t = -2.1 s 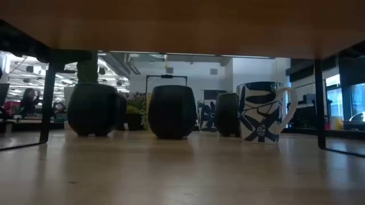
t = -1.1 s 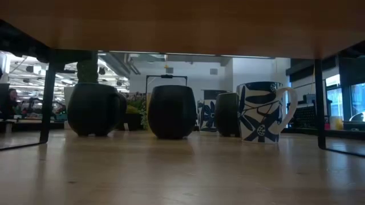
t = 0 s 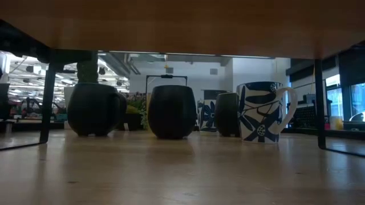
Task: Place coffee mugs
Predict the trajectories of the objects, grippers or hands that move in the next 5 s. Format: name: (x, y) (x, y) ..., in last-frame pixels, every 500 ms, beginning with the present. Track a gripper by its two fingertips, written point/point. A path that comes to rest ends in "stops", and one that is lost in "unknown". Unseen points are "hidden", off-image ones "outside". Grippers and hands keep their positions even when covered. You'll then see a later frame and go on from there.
round black mug: (96, 109) (96, 109) (96, 109) (96, 109) (96, 109) (96, 109) (96, 109) (96, 109) (93, 109) (92, 101) (107, 67)
left gripper: (91, 54)/(91, 58) (93, 48)/(93, 53) (95, 35)/(95, 41) outside outside outside (79, 52)/(91, 55) (84, 73)/(94, 74) (81, 95)/(89, 93) (76, 97)/(84, 94) (89, 61)/(97, 58)

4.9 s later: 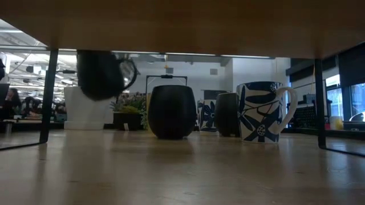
round black mug: (104, 75) (119, 39) (124, 38) hidden hidden hidden (124, 43) hidden hidden hidden hidden
left gripper: (86, 68)/(94, 65) (102, 32)/(109, 30) (107, 31)/(115, 28) outside outside outside (104, 33)/(112, 30) outside outside outside outside

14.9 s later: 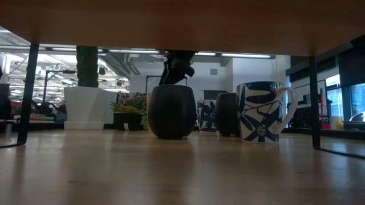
yellow mug: (161, 113) (161, 113) (164, 111) (157, 67) hidden hidden hidden hidden hidden hidden hidden
right gripper: (158, 89)/(163, 93) (160, 101)/(164, 103) (163, 101)/(165, 102) (158, 55)/(160, 56) outside outside outside outside outside outside outside

